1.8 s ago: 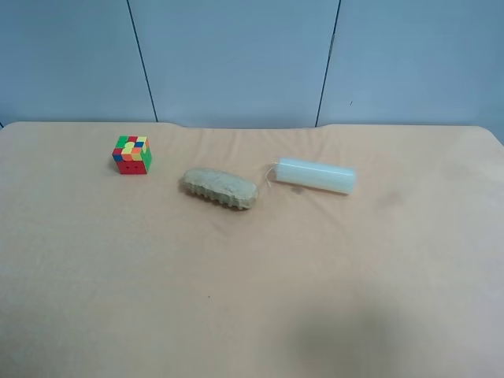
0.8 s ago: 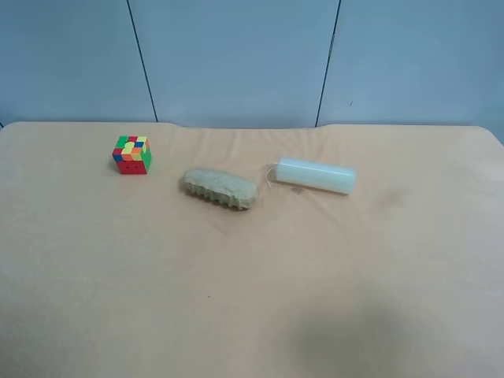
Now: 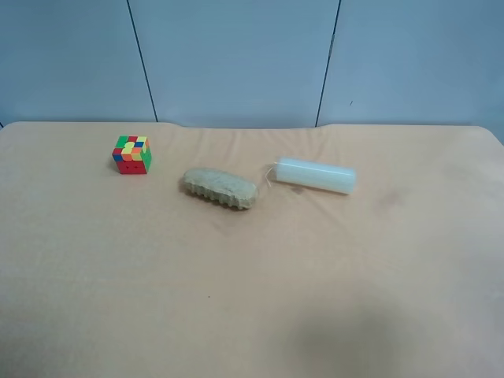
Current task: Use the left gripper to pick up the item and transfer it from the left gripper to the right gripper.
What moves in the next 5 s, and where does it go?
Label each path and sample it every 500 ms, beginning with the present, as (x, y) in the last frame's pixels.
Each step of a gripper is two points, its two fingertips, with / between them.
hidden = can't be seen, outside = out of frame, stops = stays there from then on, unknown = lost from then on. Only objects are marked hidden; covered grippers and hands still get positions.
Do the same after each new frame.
multicolored Rubik's cube: (132, 155) (132, 155) (132, 155) (132, 155) (132, 155) (132, 155) (132, 155) (132, 155) (132, 155) (131, 155) (126, 136)
left gripper: outside outside (35, 109)/(102, 114) (64, 123)/(124, 125) (88, 124)/(143, 123) (98, 139)/(150, 140) (104, 152)/(154, 152) (107, 160)/(156, 160) (108, 162)/(155, 163) (112, 161)/(150, 163) (110, 140)/(143, 143)

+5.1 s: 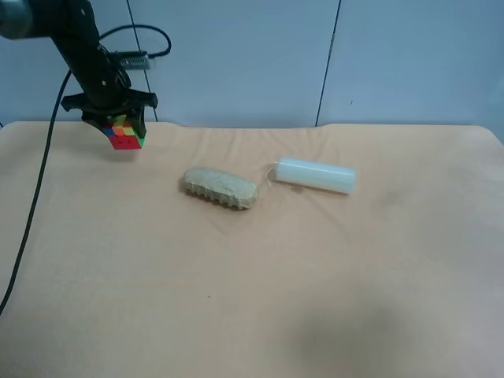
multicolored Rubik's cube: (124, 130) (124, 116) (123, 102) (142, 143) (180, 173) (215, 173) (235, 174) (254, 174) (270, 163) (282, 133) (291, 111)
left gripper: (109, 133)/(142, 137) (109, 122)/(142, 124) (109, 111)/(142, 111) (128, 150)/(157, 160) (167, 176)/(190, 200) (202, 171)/(222, 205) (223, 165)/(241, 207) (244, 160)/(260, 210) (260, 146)/(276, 200) (273, 118)/(291, 169) (281, 95)/(301, 146)
right gripper: outside outside outside outside outside outside outside outside (397, 163)/(441, 190) (337, 100)/(359, 153) (322, 59)/(325, 136)

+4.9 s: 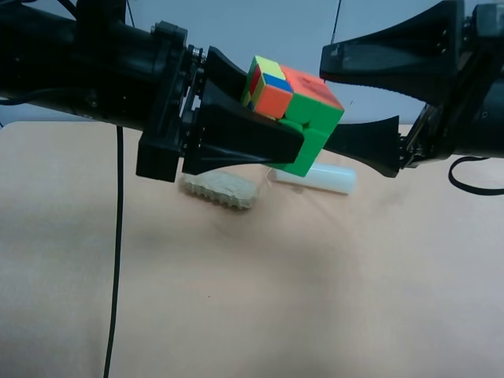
multicolored Rubik's cube: (290, 116) (296, 96) (302, 76) (305, 68) (307, 69) (309, 70) (308, 72) (304, 80) (300, 91) stops
left gripper: (280, 100)/(299, 150) (285, 81)/(306, 131) (290, 61)/(313, 111) (293, 55)/(316, 104) (297, 55)/(320, 105) (300, 55)/(323, 106) (299, 57)/(322, 109) (301, 49)/(324, 116) (303, 35)/(329, 126) (284, 16)/(311, 89) (245, 20)/(259, 107)
right gripper: (321, 62)/(325, 138) (325, 47)/(326, 131) (328, 32)/(326, 124) (330, 23)/(328, 118) (299, 20)/(307, 110) (273, 18)/(290, 103) (273, 21)/(289, 100) (273, 28)/(288, 98) (272, 37)/(287, 98) stops

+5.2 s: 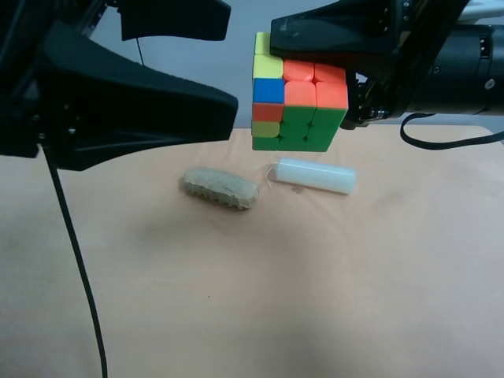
multicolored Rubik's cube: (300, 91) (300, 91) (300, 91) (300, 91) (300, 91) (300, 95) (300, 103) (300, 112) (324, 140) (350, 171) (377, 202)
left gripper: (228, 24)/(234, 119) (114, 57)/(126, 159) (0, 91)/(17, 198) outside outside outside outside outside outside outside outside
right gripper: (271, 37)/(287, 98) (271, 37)/(287, 98) (271, 37)/(287, 98) (271, 37)/(287, 98) (271, 37)/(287, 98) (271, 43)/(289, 98) (270, 58)/(296, 100) (269, 72)/(302, 102) (292, 111)/(328, 129) (318, 154)/(355, 158) (344, 196)/(383, 188)

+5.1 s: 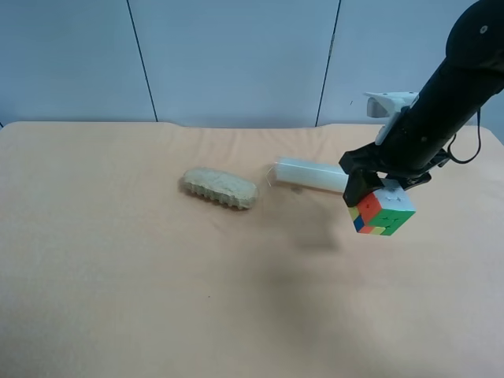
multicolored Rubik's cube: (381, 207) (393, 205) (392, 209) (383, 216) (374, 224) (369, 228) stops
right gripper: (348, 203)/(387, 193) (362, 203)/(399, 190) (363, 205)/(402, 192) (359, 206)/(404, 193) (355, 207)/(406, 193) (363, 192)/(421, 178) (401, 143)/(473, 128) outside outside outside outside

